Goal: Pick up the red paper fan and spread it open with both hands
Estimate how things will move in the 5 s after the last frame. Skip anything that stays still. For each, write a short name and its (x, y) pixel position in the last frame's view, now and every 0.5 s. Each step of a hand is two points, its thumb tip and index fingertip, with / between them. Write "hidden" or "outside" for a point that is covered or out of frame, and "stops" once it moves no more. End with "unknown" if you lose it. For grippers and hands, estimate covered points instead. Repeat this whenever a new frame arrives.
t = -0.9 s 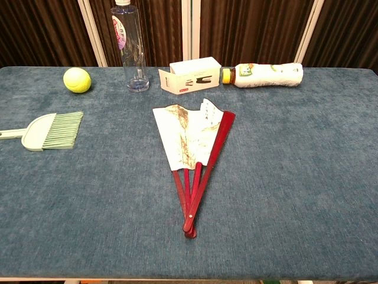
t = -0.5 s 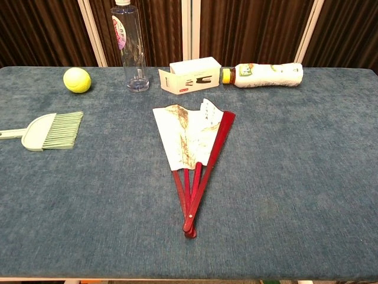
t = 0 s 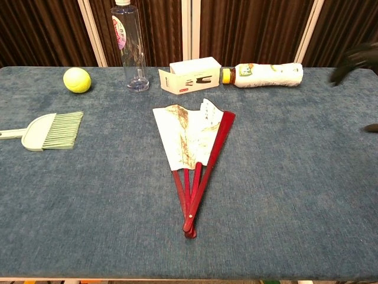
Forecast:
red paper folding fan: (192, 150) (192, 150) (192, 150) (189, 141) (195, 105) (188, 48) (166, 35) (150, 35) (148, 39) (168, 53) (192, 84)
left robot hand: outside outside outside outside outside (75, 88)/(90, 41) (108, 80)/(111, 51) (132, 71)/(124, 62) (117, 68)/(104, 64) (83, 74)/(65, 66) (66, 90)/(52, 82)
right robot hand: (363, 129)/(333, 83) (255, 156)/(232, 122) (219, 163)/(201, 139) (208, 148)/(199, 139) (206, 101)/(202, 97) (196, 32)/(196, 25) (166, 14)/(168, 6) (144, 11)/(148, 4) (157, 14)/(160, 6) (203, 39)/(202, 31) (252, 83)/(248, 77)

